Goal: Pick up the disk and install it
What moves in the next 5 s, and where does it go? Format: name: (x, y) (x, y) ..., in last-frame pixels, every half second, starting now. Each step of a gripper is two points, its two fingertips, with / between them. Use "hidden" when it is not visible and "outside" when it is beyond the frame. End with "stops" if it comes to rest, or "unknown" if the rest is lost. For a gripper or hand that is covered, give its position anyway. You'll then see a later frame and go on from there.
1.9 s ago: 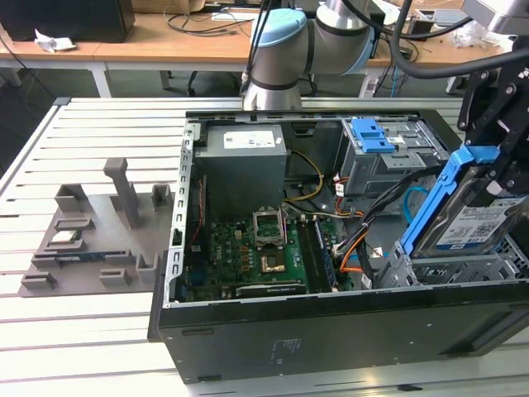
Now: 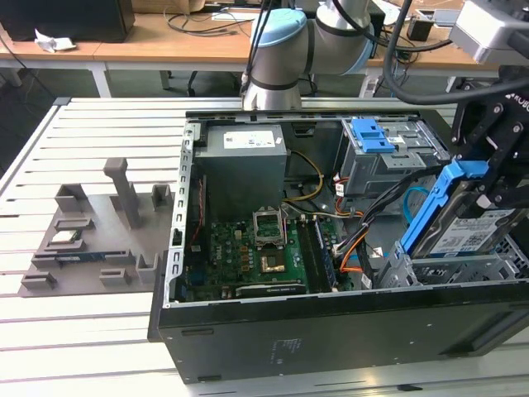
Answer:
hard disk in blue caddy: (465, 219) (462, 223) (459, 227) (456, 232) (450, 239) (440, 253) (433, 262) (428, 270) (424, 277) stops
gripper: (450, 192)/(463, 213) (448, 196)/(460, 216) (445, 200)/(457, 220) (443, 204)/(454, 224) (440, 207)/(452, 227) (440, 208)/(451, 228) (439, 205)/(453, 231) (440, 209)/(451, 228) (445, 218)/(445, 219) (445, 218)/(445, 219) (454, 217)/(454, 218)

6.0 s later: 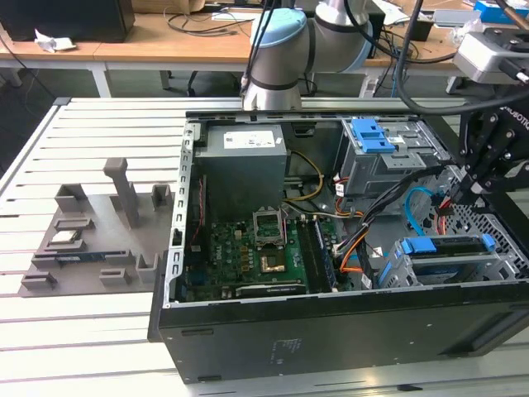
gripper: (459, 199)/(459, 199) (458, 191)/(458, 192) (460, 187)/(460, 188) (460, 187)/(461, 188) (456, 182)/(467, 197) (456, 187)/(467, 202) (454, 189)/(465, 203) (454, 192)/(465, 206) (458, 198)/(461, 202) (455, 204)/(458, 208) (459, 219)/(462, 223)

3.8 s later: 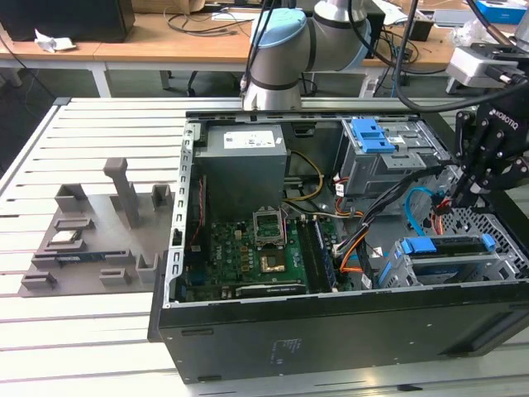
red and orange power cable: (446, 213) (446, 215) (447, 219) (451, 223) (452, 226) stops
gripper: (457, 197)/(461, 202) (456, 201)/(459, 205) (456, 212)/(459, 216) (462, 224)/(465, 229) (463, 227)/(466, 231) (462, 229)/(465, 233) (462, 230)/(465, 234) (461, 232)/(464, 236) (460, 234)/(463, 238) (459, 234)/(462, 238) (460, 228)/(467, 237)

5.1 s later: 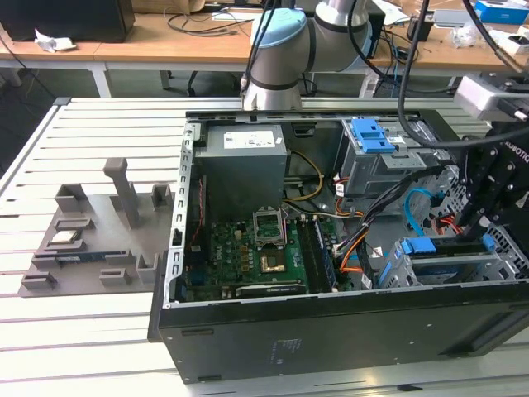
gripper: (461, 226)/(468, 235) (473, 220)/(473, 220) (479, 211)/(480, 211) (480, 211)/(480, 211) (478, 209)/(482, 213) (473, 202)/(487, 218) (463, 198)/(476, 213) (444, 191)/(456, 206) (432, 194)/(444, 209) (432, 195)/(444, 209) (436, 200)/(439, 204)

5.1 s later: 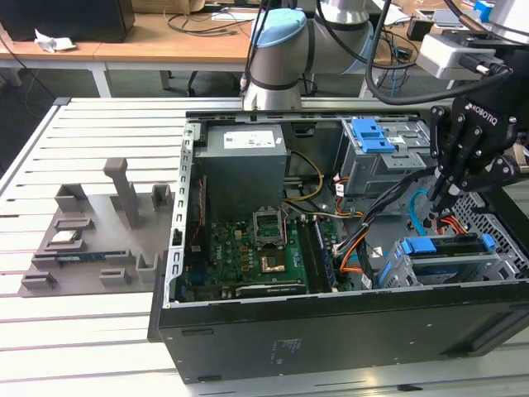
blue SATA data cable: (422, 208) (423, 211) (425, 213) (427, 216) (429, 217) (430, 218) (432, 219) stops
gripper: (436, 200)/(439, 204) (437, 203)/(440, 206) (443, 214)/(446, 217) (444, 222)/(447, 226) (448, 227)/(451, 231) (449, 229)/(452, 233) (453, 234)/(456, 238) (458, 234)/(461, 238) (458, 235)/(461, 239) (455, 234)/(458, 238) (452, 232)/(455, 236)

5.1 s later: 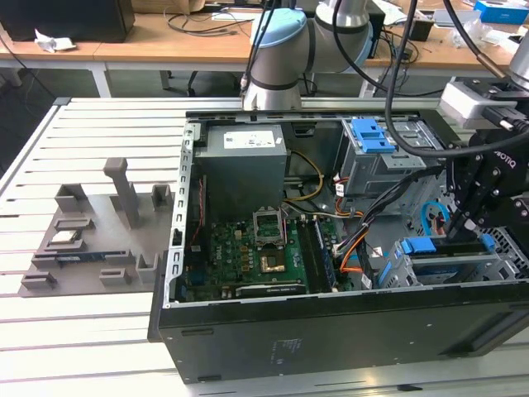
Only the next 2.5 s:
gripper: (451, 232)/(454, 236) (449, 232)/(452, 236) (449, 233)/(452, 237) (449, 228)/(456, 236) (464, 207)/(465, 207) (475, 187)/(476, 188)

